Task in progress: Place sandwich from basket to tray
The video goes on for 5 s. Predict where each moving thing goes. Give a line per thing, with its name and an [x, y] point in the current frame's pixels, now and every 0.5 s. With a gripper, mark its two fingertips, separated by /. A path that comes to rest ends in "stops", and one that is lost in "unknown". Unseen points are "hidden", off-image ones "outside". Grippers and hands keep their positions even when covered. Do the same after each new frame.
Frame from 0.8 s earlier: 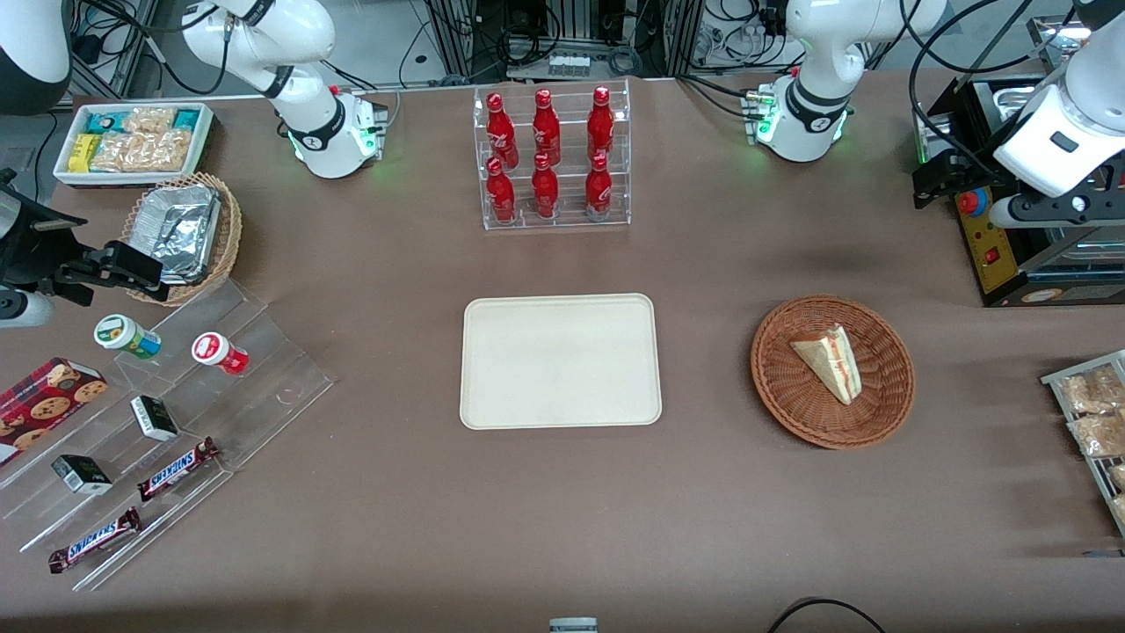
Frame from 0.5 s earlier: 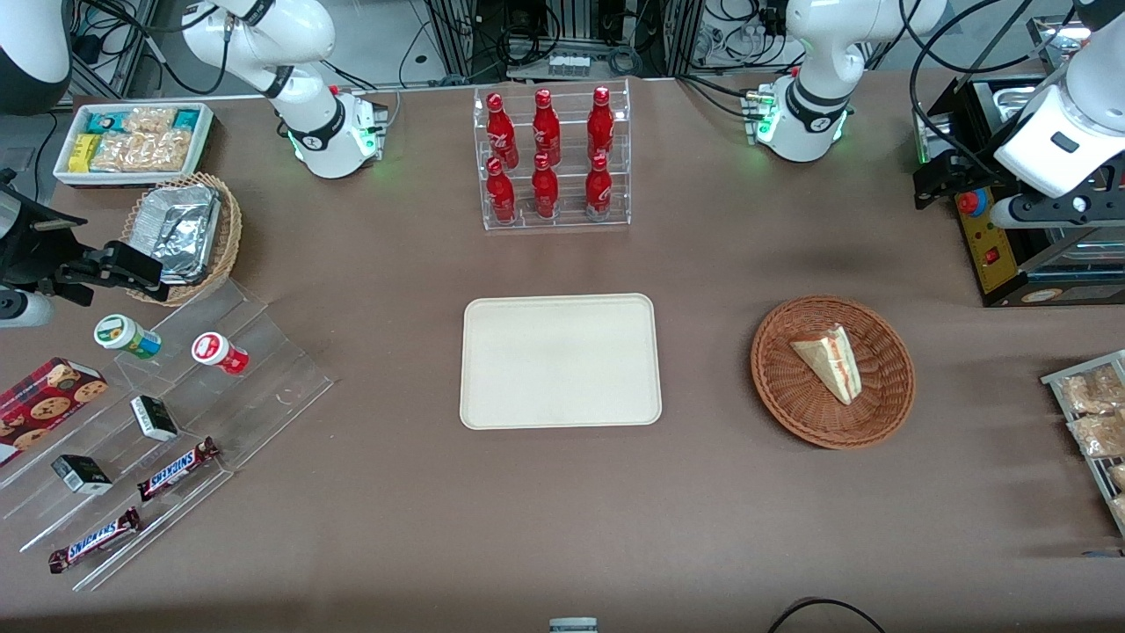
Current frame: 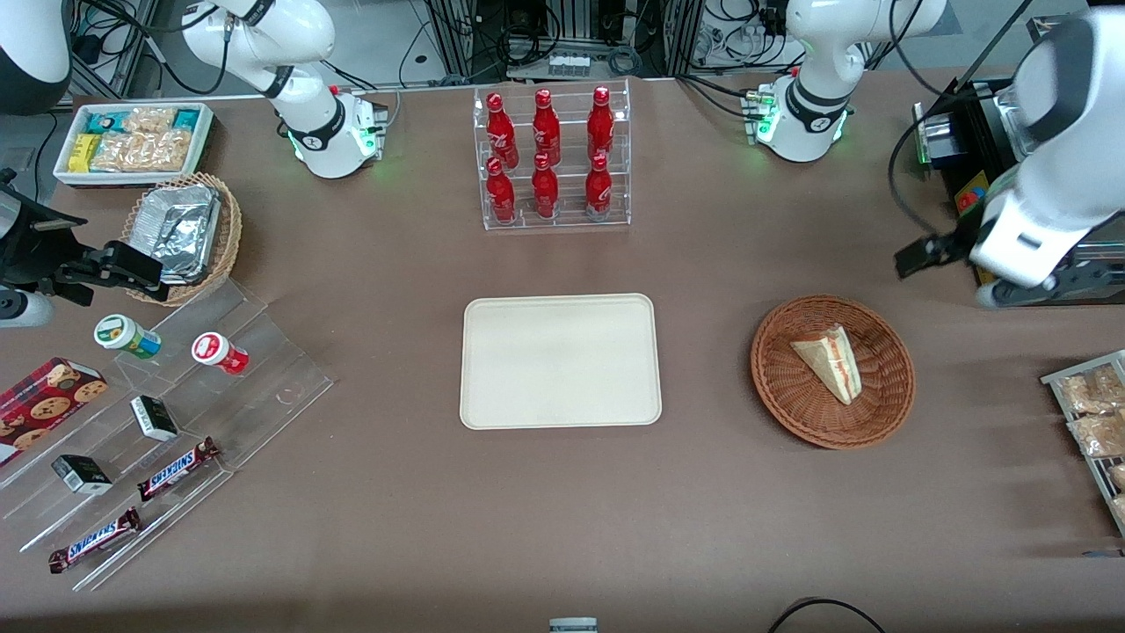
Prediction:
wrapped triangular sandwich: [830, 362] [830, 362] [830, 362] [830, 362] [836, 363] [789, 354] [665, 344] [588, 346] [568, 352] [550, 357] [550, 357]
gripper: [902, 271]/[963, 258] [859, 326]/[900, 300] [834, 355]/[871, 327] [812, 359]/[847, 332] [819, 352]/[835, 341] [811, 324]/[819, 320] [645, 307]/[653, 305] [556, 322]/[563, 321] [546, 334]/[554, 333] [535, 338]/[569, 335] [636, 309]/[695, 290]

